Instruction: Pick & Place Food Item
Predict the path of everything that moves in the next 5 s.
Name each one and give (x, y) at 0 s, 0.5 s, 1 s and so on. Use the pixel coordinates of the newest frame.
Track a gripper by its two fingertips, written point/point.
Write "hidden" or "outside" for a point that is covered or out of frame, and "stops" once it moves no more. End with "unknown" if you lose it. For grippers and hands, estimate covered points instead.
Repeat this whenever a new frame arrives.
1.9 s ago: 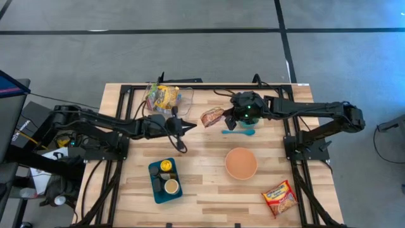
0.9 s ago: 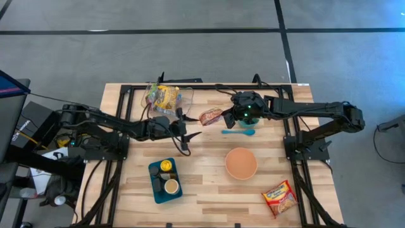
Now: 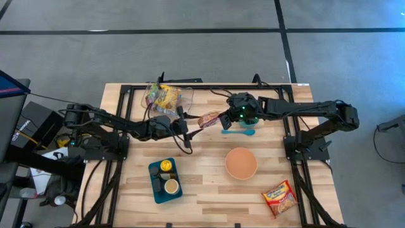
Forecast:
red snack packet: (209, 119) (208, 119) (208, 120) (208, 120) (208, 120) (208, 121) (209, 118) (205, 109) (197, 102) (188, 95) (181, 89)
yellow snack packet: (168, 98) (180, 101) stops
robot's left gripper: (201, 118)/(203, 129) (201, 119)/(203, 130) (201, 121)/(203, 128) (202, 123)/(202, 126) (202, 124)/(202, 125) (201, 122)/(201, 123) (200, 120)/(200, 120) (196, 112)/(196, 112) (181, 94)/(181, 94) (174, 90)/(174, 90) (174, 93)/(175, 93)
robot's right gripper: (219, 115)/(219, 115) (217, 115)/(217, 115) (217, 115)/(217, 115) (217, 115)/(217, 115) (217, 115)/(217, 115) (217, 117)/(219, 115) (221, 118)/(224, 114) (226, 120)/(229, 115) (227, 128)/(229, 123) (228, 133)/(231, 128) (228, 133)/(231, 128)

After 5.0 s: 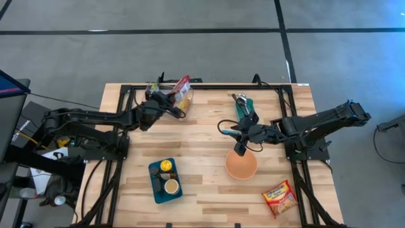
red snack packet: (180, 89) (184, 92) (186, 94) (186, 96) (186, 97) stops
robot's left gripper: (174, 92)/(175, 93) (177, 94)/(177, 95) (180, 98)/(180, 98) (182, 100)/(183, 101) (182, 101)/(186, 103) (179, 97)/(185, 100) (185, 100)/(189, 104) (193, 119)/(194, 123) (194, 123)/(195, 127) stops
robot's right gripper: (228, 133)/(231, 128) (228, 134)/(231, 129) (229, 133)/(231, 128) (229, 133)/(231, 128) (229, 133)/(231, 128) (229, 133)/(231, 128) (229, 133)/(231, 128) (235, 127)/(238, 123) (239, 122)/(242, 118) (239, 125)/(241, 121) (240, 126)/(242, 122)

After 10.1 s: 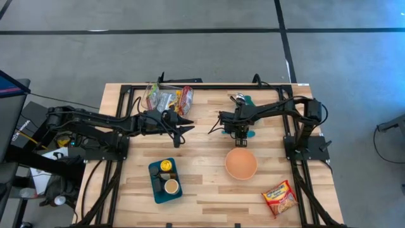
teal plastic spoon: (239, 133) (238, 132) (234, 126) (230, 121) (230, 105) (235, 94) (243, 95) (246, 100) (246, 104) (246, 106) (245, 109)
robot's right gripper: (240, 135)/(240, 132) (240, 133)/(240, 132) (235, 128)/(235, 127) (230, 125)/(230, 124) (226, 109)/(227, 109) (234, 94)/(234, 94) (245, 97)/(245, 97) (247, 104)/(248, 103) (248, 106)/(249, 105) (249, 108)/(249, 107) (248, 111)/(249, 109)

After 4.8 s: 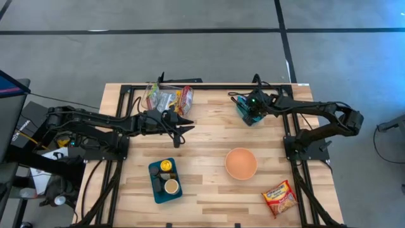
robot's right gripper: (248, 110)/(249, 110) (248, 111)/(250, 109) (249, 110)/(250, 109) (253, 113)/(254, 111) (250, 131)/(251, 130) (251, 153)/(252, 152) (263, 175)/(264, 174) (268, 186)/(269, 184) (269, 202)/(268, 200) (263, 196)/(262, 194) (260, 194)/(260, 192)

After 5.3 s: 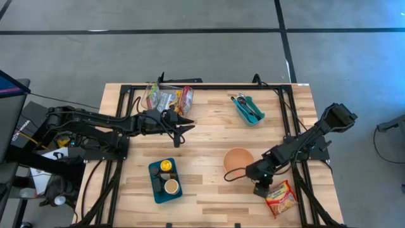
robot's right gripper: (260, 194)/(260, 192) (261, 194)/(260, 192) (260, 193)/(259, 191) (260, 194)/(258, 190) (267, 195)/(263, 189) (269, 201)/(264, 195) (266, 201)/(262, 196) (266, 200)/(263, 195) (265, 198)/(264, 197) (265, 198)/(265, 197) (261, 202)/(261, 202)

